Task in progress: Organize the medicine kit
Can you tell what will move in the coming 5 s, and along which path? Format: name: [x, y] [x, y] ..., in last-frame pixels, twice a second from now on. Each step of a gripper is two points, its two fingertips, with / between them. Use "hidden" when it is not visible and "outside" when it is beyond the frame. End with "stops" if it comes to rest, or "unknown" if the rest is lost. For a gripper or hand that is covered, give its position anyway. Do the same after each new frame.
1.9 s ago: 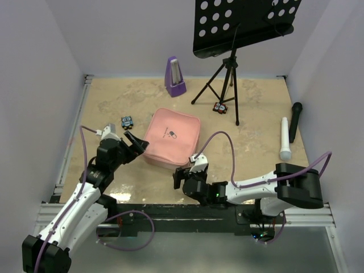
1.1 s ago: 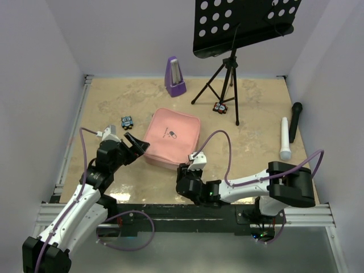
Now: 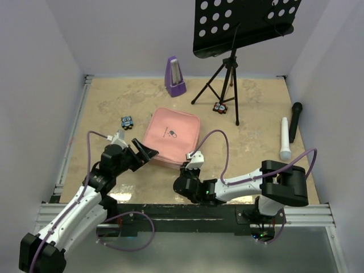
robot's left gripper: [147, 159]/[157, 152] [163, 165]/[172, 159] [166, 159]/[169, 156] [168, 156]/[168, 156] [164, 157]/[164, 157] [159, 156]/[159, 156] [157, 156]/[157, 156] [148, 150]/[148, 150] [148, 151]/[148, 151] [156, 154]/[156, 154] [150, 153]/[159, 148]
robot's right gripper: [182, 166]/[182, 166] [182, 166]/[182, 166] [181, 166]/[181, 166] [180, 168]/[180, 168] [177, 170]/[177, 170] [174, 170]/[174, 170] [174, 170]/[174, 170] [195, 171]/[195, 171] [171, 168]/[186, 166] [167, 163]/[180, 159] [165, 170]/[180, 166]

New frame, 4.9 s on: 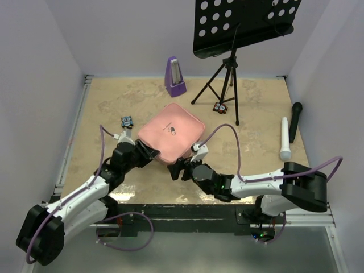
robot's left gripper: [154, 155]/[159, 151] [147, 151]/[157, 146] [152, 152]/[159, 148] [158, 151]/[161, 149] [146, 144]/[155, 141] [138, 124]/[153, 120] [143, 128]/[157, 124] [143, 135]/[154, 132] [138, 145]/[150, 141] [127, 147]/[142, 139] [146, 151]/[158, 146]
robot's right gripper: [168, 166]/[181, 162] [156, 168]/[171, 165] [166, 166]/[180, 166] [175, 163]/[190, 164] [184, 158]/[197, 159] [190, 146]/[204, 150] [182, 138]/[197, 140] [179, 135]/[195, 134] [175, 135]/[191, 133] [192, 138]/[208, 137] [182, 158]/[197, 152]

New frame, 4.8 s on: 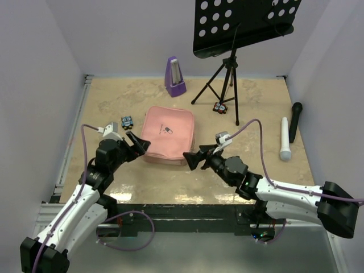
robot's left gripper: [137, 148]/[149, 142] [155, 154]/[165, 151] [157, 149]/[168, 146] [157, 149]/[168, 146] [158, 148]/[168, 145] [159, 146]/[170, 143] [168, 145]/[178, 142] [170, 146]/[180, 144] stops
robot's right gripper: [184, 152]/[199, 146] [182, 162]/[196, 157] [178, 165]/[193, 162] [181, 162]/[197, 161] [185, 159]/[200, 158] [185, 159]/[200, 157] [180, 159]/[194, 156] [181, 158]/[192, 156] [183, 155]/[190, 154] stops

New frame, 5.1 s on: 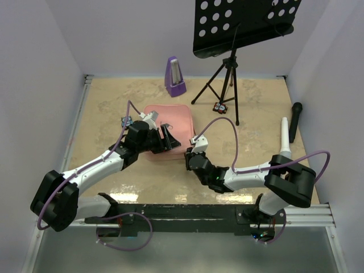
robot's left gripper: [170, 146]/[180, 144] [170, 146]/[180, 144] [166, 145]/[176, 143] [155, 160]/[166, 156] [158, 162]/[168, 156] [161, 160]/[167, 156] [164, 157]/[164, 157] [165, 158]/[165, 158] [164, 158]/[164, 158] [162, 158]/[162, 158] [160, 159]/[160, 159]
robot's right gripper: [185, 153]/[187, 153] [186, 152]/[186, 152] [185, 155]/[185, 155] [178, 160]/[178, 160] [170, 164]/[170, 164] [170, 165]/[170, 165] [171, 165]/[171, 165] stops

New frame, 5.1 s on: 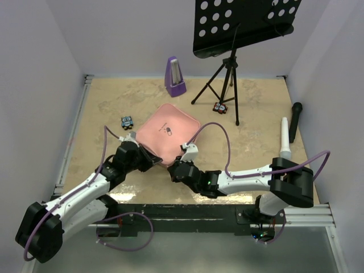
pink zippered medicine pouch: [168, 135] [163, 132] [163, 133] [163, 133] [163, 133] [163, 132] [163, 132] [163, 131] [162, 130] [169, 130] [173, 131]
robot's left gripper: [159, 158]/[159, 158] [152, 154]/[152, 154] [144, 154]/[150, 151] [147, 159]/[154, 158] [153, 161]/[158, 161] [153, 161]/[158, 161] [156, 159]/[159, 159] [157, 158]/[159, 158] [156, 157]/[158, 157] [158, 155]/[160, 155] [159, 155]/[162, 155]
robot's right gripper: [171, 167]/[171, 167] [187, 171]/[187, 171] [173, 164]/[184, 161] [174, 144]/[186, 141] [176, 138]/[189, 134] [182, 129]/[196, 128] [188, 120]/[205, 121] [189, 123]/[203, 126] [189, 123]/[193, 124] [199, 129]/[199, 129] [203, 133]/[203, 133]

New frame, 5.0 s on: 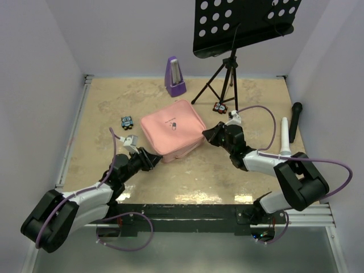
robot's left gripper: [159, 155]/[162, 155] [159, 155]/[159, 155] [157, 153]/[157, 153] [157, 154]/[157, 154] [157, 154]/[157, 154] [157, 154]/[157, 154] [157, 154]/[157, 154] [158, 154]/[158, 154] [161, 155]/[161, 155] [164, 158]/[164, 158] [167, 161]/[167, 161]
robot's right gripper: [203, 133]/[203, 133] [203, 133]/[203, 134] [197, 138]/[206, 139] [195, 137]/[205, 139] [189, 128]/[201, 127] [188, 142]/[201, 145] [187, 138]/[195, 142] [190, 139]/[191, 139] [193, 137]/[193, 137] stops

